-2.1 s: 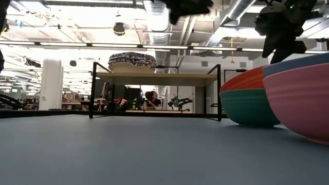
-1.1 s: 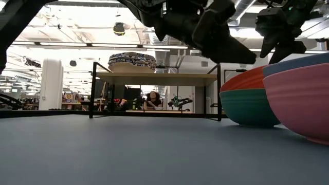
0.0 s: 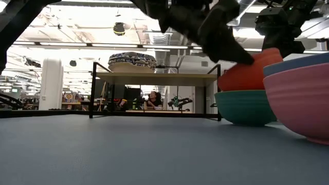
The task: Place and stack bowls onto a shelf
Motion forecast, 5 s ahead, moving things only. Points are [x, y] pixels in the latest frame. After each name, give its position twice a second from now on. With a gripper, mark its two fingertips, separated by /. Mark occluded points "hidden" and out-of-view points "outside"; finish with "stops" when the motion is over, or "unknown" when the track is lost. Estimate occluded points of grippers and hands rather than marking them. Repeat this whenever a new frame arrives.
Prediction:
orange bowl: [250, 75] [226, 70] [201, 65] [180, 62] [177, 66] stops
green bowl: [246, 107] [246, 107] [246, 107] [246, 107] [246, 107] [246, 107] [246, 107] [246, 107] [246, 107] [246, 107] [237, 99]
robot's left gripper: [254, 61]/[254, 61] [224, 45]/[224, 45] [202, 41]/[202, 41] [185, 55]/[185, 55] [181, 61]/[181, 61] [181, 63]/[182, 63] [186, 50]/[188, 50] [215, 27]/[209, 25] [240, 70]/[231, 70] [238, 101]/[230, 104] [230, 99]/[230, 99]

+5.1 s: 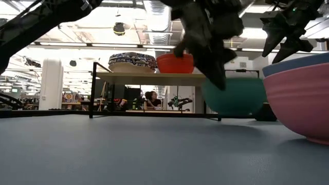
green bowl: [234, 97] [220, 38] [198, 41] [176, 44] [176, 47] [175, 53] [176, 55] [176, 57] [176, 59] stops
robot's left gripper: [225, 90]/[225, 90] [213, 26]/[213, 26] [193, 19]/[193, 19] [178, 39]/[178, 39] [177, 43]/[177, 43] [176, 49]/[176, 49] [177, 49]/[177, 49] [177, 44]/[177, 45] [183, 34]/[183, 34] [218, 3]/[218, 3] [245, 15]/[248, 10]

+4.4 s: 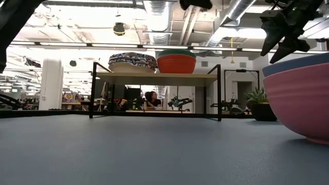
blue bowl: [320, 91] [320, 91] [320, 91] [320, 91] [320, 91] [315, 87] [290, 73] [264, 81] [238, 88] [229, 92] [230, 93]
pink bowl: [321, 103] [321, 103] [321, 103] [321, 103] [321, 103] [317, 101] [296, 93] [268, 98] [240, 103] [230, 105] [231, 105]
robot's left gripper: [211, 8]/[211, 8] [240, 9]/[242, 5] [260, 22]/[267, 15] [269, 43]/[279, 37] [276, 72]/[286, 68] [271, 82]/[276, 80] [264, 85]/[264, 85] [230, 74]/[230, 74] [210, 64]/[210, 64] [210, 67]/[212, 65] [201, 29]/[200, 24]
robot's right gripper: [261, 55]/[271, 64] [261, 55]/[271, 63] [263, 59]/[273, 68] [264, 62]/[274, 70] stops

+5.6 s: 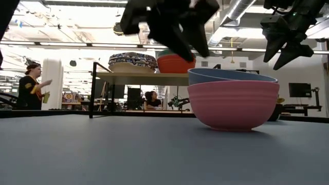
blue bowl: [232, 95] [229, 95] [226, 86] [228, 44] [202, 20] [181, 31] [176, 42] [177, 47] [178, 51] [177, 53] [177, 54]
pink bowl: [233, 105] [230, 101] [228, 99] [237, 105] stops
robot's left gripper: [206, 55]/[193, 60] [199, 80]/[186, 85] [193, 82]/[193, 83] [208, 40]/[208, 40] outside [186, 24]/[186, 24] [177, 37]/[177, 37] [178, 42]/[178, 42] [179, 41]/[179, 42] [180, 24]/[182, 25] [195, 35]/[196, 35]

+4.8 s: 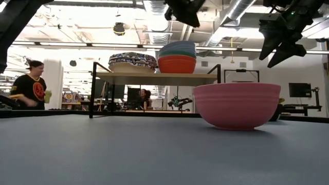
pink bowl: [237, 105] [237, 105] [237, 105] [237, 105] [237, 105] [235, 104] [231, 87] [226, 20] [195, 23] [176, 43] [178, 49]
robot's left gripper: [196, 24]/[198, 24] [193, 42]/[194, 42] [197, 37]/[197, 37] [209, 27]/[207, 23] [226, 56]/[218, 55] [216, 89]/[207, 92] [221, 95]/[221, 95] outside [201, 15]/[201, 15] [178, 40]/[178, 40] [178, 48]/[178, 48]

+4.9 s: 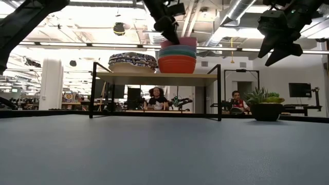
robot's left gripper: [180, 46]/[180, 46] [180, 46]/[179, 46] [178, 40]/[177, 41] [184, 6]/[186, 4] outside outside [83, 18]/[76, 7] [75, 30]/[67, 20] [76, 40]/[68, 32] [74, 53]/[67, 46] [73, 56]/[66, 49]
robot's right gripper: [259, 57]/[266, 66] [259, 57]/[266, 66] [259, 57]/[266, 66] [262, 59]/[268, 67] outside/[246, 10] outside/[277, 10] [273, 12]/[264, 27] [263, 32]/[254, 45] [263, 42]/[254, 56] stops

